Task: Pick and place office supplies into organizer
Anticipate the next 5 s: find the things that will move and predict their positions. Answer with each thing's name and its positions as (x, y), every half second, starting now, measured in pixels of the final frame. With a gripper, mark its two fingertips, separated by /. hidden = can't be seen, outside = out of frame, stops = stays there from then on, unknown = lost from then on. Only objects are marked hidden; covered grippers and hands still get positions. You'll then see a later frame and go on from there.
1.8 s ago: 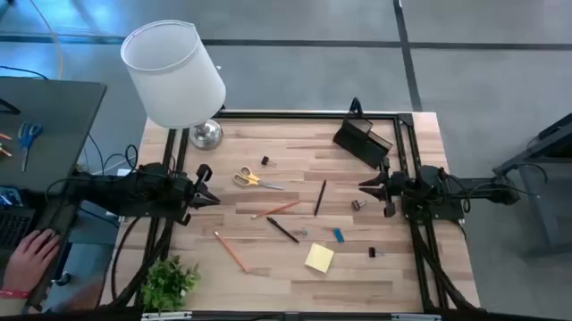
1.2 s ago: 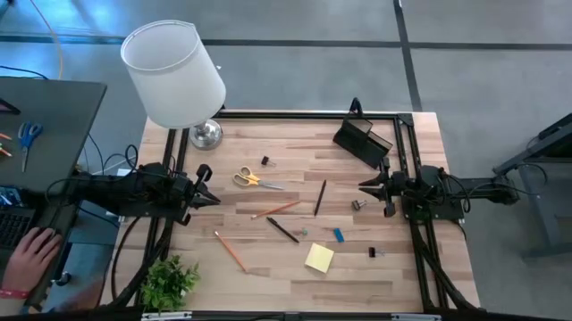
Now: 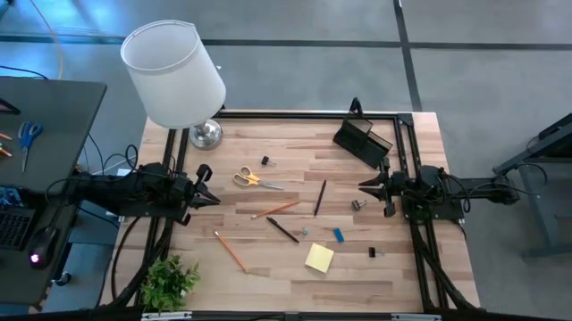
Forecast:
robot's left gripper: (221, 203)/(220, 204) (221, 203)/(220, 204) (221, 203)/(220, 204) (221, 203)/(220, 204) (221, 203)/(220, 204) (221, 201)/(221, 202) (226, 181)/(226, 182) (221, 178)/(220, 179) (219, 173)/(219, 175) (241, 189)/(239, 195) (251, 186)/(248, 199)
robot's right gripper: (358, 188)/(358, 185) (358, 188)/(358, 185) (358, 188)/(358, 185) (358, 188)/(358, 185) (358, 188)/(358, 185) (358, 185)/(358, 181) (379, 177)/(379, 173) (387, 173)/(387, 169) (354, 169)/(356, 163) (344, 195)/(346, 181) (349, 211)/(349, 197)

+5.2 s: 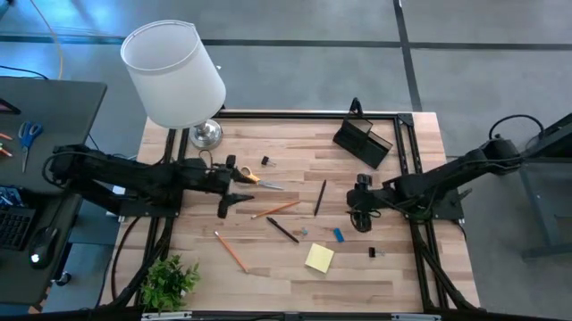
robot's left gripper: (257, 183)/(256, 196) (266, 195)/(265, 206) (264, 206)/(264, 218) (263, 169)/(264, 180) (271, 145)/(272, 156) (267, 150)/(265, 161) (268, 153)/(264, 165) (267, 153)/(264, 165) (265, 156)/(262, 168) stops
robot's right gripper: (344, 211)/(345, 197) (330, 210)/(332, 196) (332, 216)/(333, 201) (330, 210)/(331, 195) stops

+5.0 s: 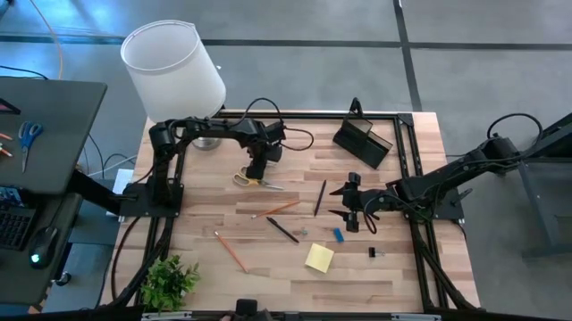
black binder clip: (269, 163) (287, 180) (299, 198) (306, 204) (310, 202) (317, 189) (324, 176) hidden hidden hidden hidden
robot's left gripper: (264, 160)/(262, 167) (286, 176)/(283, 182) (299, 199)/(295, 205) (303, 202)/(298, 208) (305, 202)/(300, 209) (305, 197)/(301, 204) (300, 167)/(295, 182) (296, 168)/(294, 179) (291, 187)/(290, 194) (288, 180)/(287, 186) (275, 176)/(274, 181)
robot's right gripper: (328, 211)/(329, 195) (324, 213)/(324, 197) (319, 215)/(317, 200) (312, 213)/(311, 209) (311, 203)/(311, 202) (311, 204)/(311, 204) (320, 184)/(320, 184) (342, 150)/(342, 150) (351, 138)/(351, 138) (351, 135)/(352, 135) (341, 146)/(345, 142)

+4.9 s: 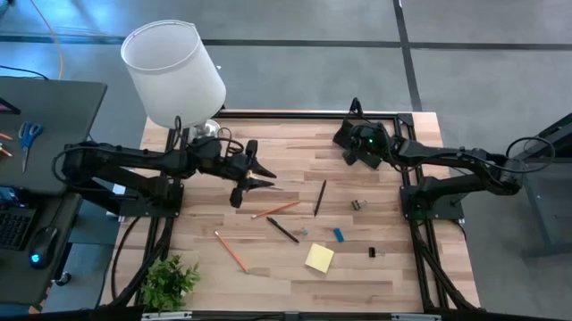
robot's left gripper: (276, 176)/(275, 182) (269, 171)/(269, 177) (269, 172)/(269, 177) (269, 172)/(269, 177) (269, 173)/(268, 178) (268, 173)/(268, 178) (268, 173)/(268, 179) (268, 173)/(268, 178) (268, 175)/(268, 180) (263, 170)/(262, 176) (260, 170)/(259, 176)
robot's right gripper: (345, 142)/(350, 137) (341, 155)/(345, 151) (354, 145)/(354, 145) (354, 143)/(355, 143) (350, 144)/(356, 141) (352, 143)/(353, 143) (348, 133)/(348, 133) (347, 131)/(347, 131) (349, 132)/(349, 132) (352, 138)/(357, 138) (347, 145)/(355, 144)

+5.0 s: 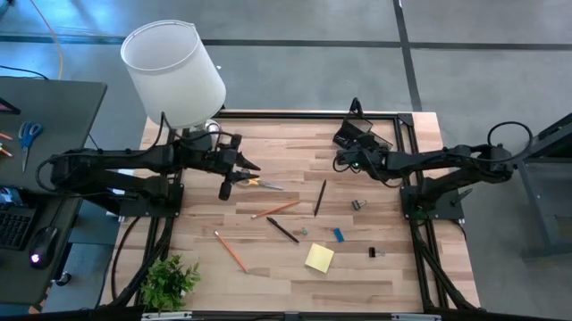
robot's left gripper: (260, 170)/(259, 176) (257, 174)/(257, 180) (254, 172)/(253, 177) (258, 172)/(259, 177) (259, 171)/(260, 176) (258, 167)/(258, 172) (255, 167)/(255, 173) (253, 168)/(253, 174) (250, 172)/(249, 177) stops
robot's right gripper: (347, 145)/(355, 144) (330, 184)/(333, 180) (322, 187)/(324, 181) (323, 178)/(326, 174) (315, 188)/(320, 185) (311, 190)/(316, 188) (313, 199)/(319, 199) (319, 199)/(325, 199) (323, 198)/(329, 197) stops

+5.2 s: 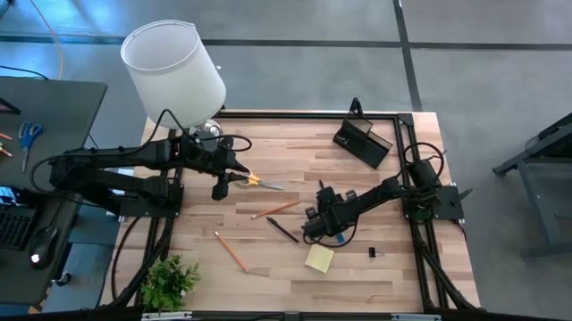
black pen: (324, 196) (325, 196) (327, 190) (328, 183) (328, 177) (328, 170) (318, 166) (294, 168) (280, 169) (283, 169) (287, 169)
robot's left gripper: (249, 173)/(248, 178) (249, 172)/(248, 177) (249, 172)/(248, 177) (248, 172)/(248, 178) (258, 181)/(256, 186) (273, 172)/(271, 176) (281, 164)/(279, 169) (279, 159)/(277, 165) (275, 166)/(268, 179) (276, 158)/(270, 174) (280, 156)/(278, 165)
robot's right gripper: (325, 199)/(329, 197) (326, 201)/(328, 200) (326, 202)/(327, 201) (326, 191)/(327, 191) (336, 182)/(337, 182) (338, 180)/(339, 179) (317, 175)/(318, 174) (299, 167)/(300, 166) (284, 175)/(284, 174) (287, 175)/(288, 174) (289, 171)/(290, 170)

